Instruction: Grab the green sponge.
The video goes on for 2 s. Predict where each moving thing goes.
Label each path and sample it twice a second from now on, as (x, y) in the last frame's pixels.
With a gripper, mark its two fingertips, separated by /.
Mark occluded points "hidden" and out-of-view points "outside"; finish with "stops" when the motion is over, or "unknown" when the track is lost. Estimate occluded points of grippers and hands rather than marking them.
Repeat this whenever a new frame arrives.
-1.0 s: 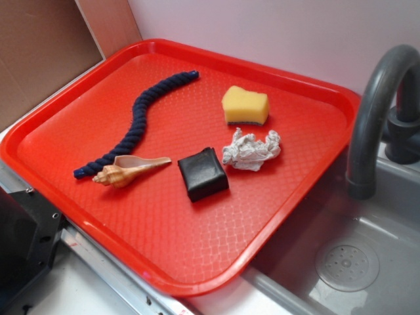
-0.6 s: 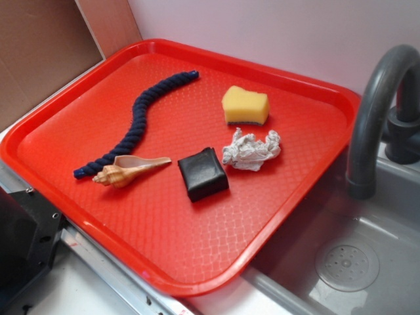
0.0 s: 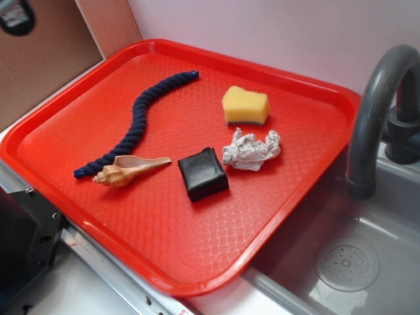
robot's right gripper: outside/(33, 23) outside/(126, 32) (208, 40)/(205, 76) (252, 90)/(242, 124) (264, 106)/(254, 136)

